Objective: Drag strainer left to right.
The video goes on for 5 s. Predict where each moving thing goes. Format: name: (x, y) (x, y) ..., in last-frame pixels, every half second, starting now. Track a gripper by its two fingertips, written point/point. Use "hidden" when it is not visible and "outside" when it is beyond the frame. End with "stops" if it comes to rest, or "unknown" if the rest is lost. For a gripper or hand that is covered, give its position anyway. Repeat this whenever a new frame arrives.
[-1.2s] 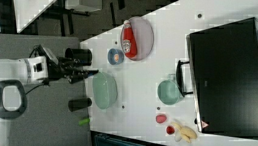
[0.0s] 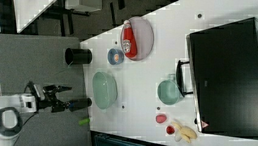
green oval strainer: (105, 90) (105, 90) (105, 90) (106, 91) (107, 91) (108, 90) (112, 89) (122, 87) (132, 86) (140, 85) (142, 84)
black robot gripper: (72, 88)/(74, 104) (83, 88)/(85, 103) (94, 87)/(96, 101) (101, 87)/(103, 101) (109, 87)/(110, 102) (111, 84)/(113, 99) (115, 81)/(117, 97) (126, 78)/(128, 95) (137, 76)/(139, 94) (146, 74)/(147, 93) (149, 72)/(151, 91)

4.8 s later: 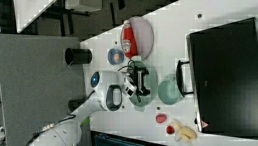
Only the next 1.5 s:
black robot gripper: (148, 73)/(150, 92) (136, 68)/(140, 85) (113, 61)/(119, 75) (89, 54)/(99, 64)

